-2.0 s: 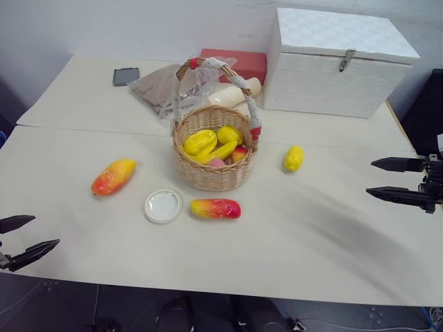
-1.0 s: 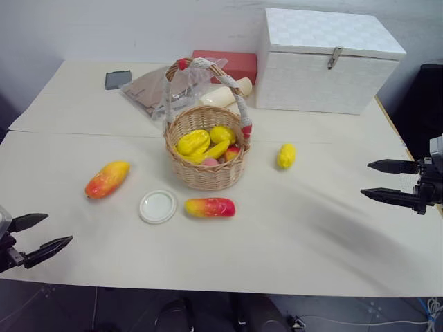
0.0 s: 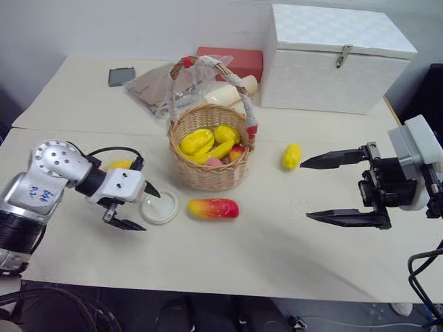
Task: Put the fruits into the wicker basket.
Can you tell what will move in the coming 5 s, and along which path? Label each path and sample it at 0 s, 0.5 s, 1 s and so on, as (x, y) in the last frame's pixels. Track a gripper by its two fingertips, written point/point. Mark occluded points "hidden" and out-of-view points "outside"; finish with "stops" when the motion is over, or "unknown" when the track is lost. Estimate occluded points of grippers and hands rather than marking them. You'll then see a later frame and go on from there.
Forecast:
white round lid: (160, 207) (161, 209) (161, 212) (101, 213) (26, 183) (33, 187) (35, 186) (40, 182) (39, 183) hidden (50, 178)
orange-yellow mango: (111, 178) (112, 177) (113, 177) (111, 176) (114, 175) (107, 175) (108, 173) (111, 167) (152, 141) (209, 123) (216, 141)
wicker basket: (212, 136) (213, 136) (214, 136) (211, 135) (217, 135) (210, 131) (209, 131) (213, 131) (216, 130) (221, 130) (222, 131)
left gripper: (161, 197)/(147, 230) (163, 211)/(153, 232) (159, 221)/(154, 230) (102, 225)/(100, 230) (39, 189)/(42, 192) (48, 176)/(60, 189) (94, 167)/(112, 178) (107, 165)/(126, 180) (144, 142)/(162, 160) (200, 111)/(216, 135) (209, 130)/(217, 156)
right gripper: (299, 166)/(305, 214) (292, 163)/(298, 212) (288, 156)/(293, 204) (282, 152)/(289, 199) (278, 146)/(286, 193) (279, 149)/(285, 194) (279, 149)/(283, 196) (279, 150)/(282, 197) (283, 151)/(282, 198) (289, 149)/(285, 194) (293, 157)/(287, 201)

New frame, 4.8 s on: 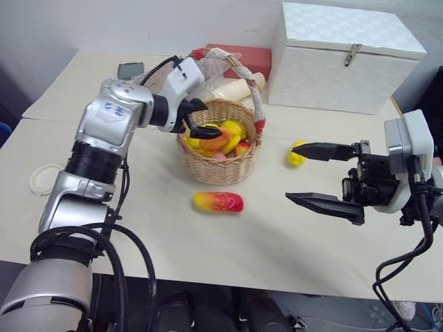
orange-yellow mango: (215, 140) (216, 142) (216, 143) (216, 144) (216, 144) (215, 143) (212, 141) (207, 141) stops
red-yellow elongated mango: (219, 202) (222, 202) (224, 201) (227, 155) (235, 128) (239, 137) (234, 140) (229, 140) stops
yellow lemon: (298, 154) (301, 156) (301, 156) (302, 156) (301, 155) (300, 155) (296, 154) (290, 148) (281, 153) (240, 137) (215, 133)
left gripper: (208, 108)/(222, 133) (210, 162)/(208, 192) (218, 189)/(212, 211) (219, 147)/(222, 166) (218, 111)/(228, 132) (216, 112)/(219, 143) (213, 118)/(213, 156) (214, 119)/(215, 156) (188, 117)/(193, 150) (169, 116)/(176, 147) (170, 114)/(177, 145)
right gripper: (291, 150)/(285, 194) (294, 166)/(290, 211) (296, 172)/(291, 216) (295, 170)/(289, 215) (294, 167)/(288, 211) (308, 159)/(289, 182) (307, 147)/(282, 155) (297, 138)/(279, 144) (285, 143)/(271, 154) (244, 128)/(227, 139) (243, 120)/(222, 133)

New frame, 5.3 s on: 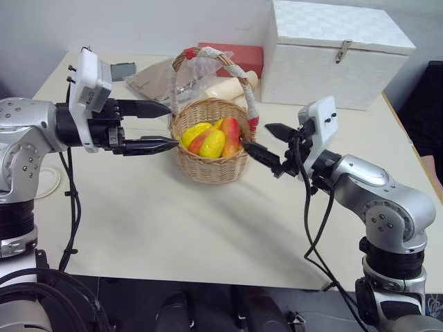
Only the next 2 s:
orange-yellow mango: (203, 140) (201, 140) (221, 127) (277, 127) (318, 149)
red-yellow elongated mango: (230, 137) (229, 136) (251, 129) (308, 136) (345, 163)
yellow lemon: (213, 144) (211, 144) (233, 131) (286, 136) (324, 160)
wicker basket: (213, 129) (211, 129) (236, 116) (297, 118) (336, 145)
left gripper: (172, 111)/(179, 142) (179, 109)/(187, 140) (183, 106)/(191, 137) (198, 107)/(204, 137) (209, 111)/(213, 140)
right gripper: (264, 126)/(242, 143) (258, 113)/(237, 122) (279, 106)/(271, 110) (343, 113)/(335, 117) (381, 145)/(370, 148)

